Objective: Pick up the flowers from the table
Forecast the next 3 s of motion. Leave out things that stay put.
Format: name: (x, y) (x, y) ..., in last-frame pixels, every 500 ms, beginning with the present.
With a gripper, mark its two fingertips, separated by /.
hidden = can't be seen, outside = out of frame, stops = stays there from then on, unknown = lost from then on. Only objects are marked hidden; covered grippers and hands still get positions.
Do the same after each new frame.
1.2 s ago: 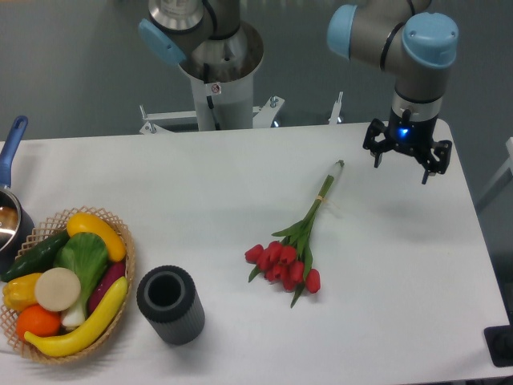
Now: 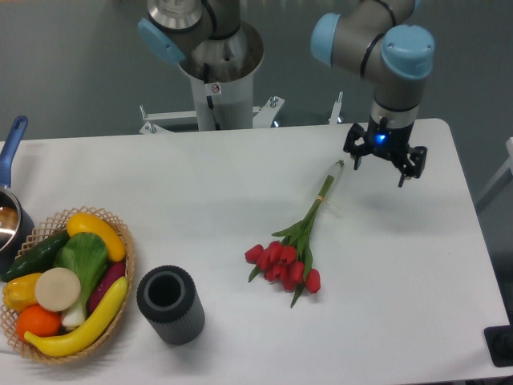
bunch of red tulips: (297, 241) (297, 241) (297, 241) (297, 241) (304, 235) (324, 226) (351, 220)
gripper: (400, 182)/(359, 166) (368, 191)/(331, 173) (342, 204)/(307, 185) (328, 220)/(302, 202) (317, 211)/(317, 211) (343, 195)/(343, 195) (371, 190)/(371, 190)

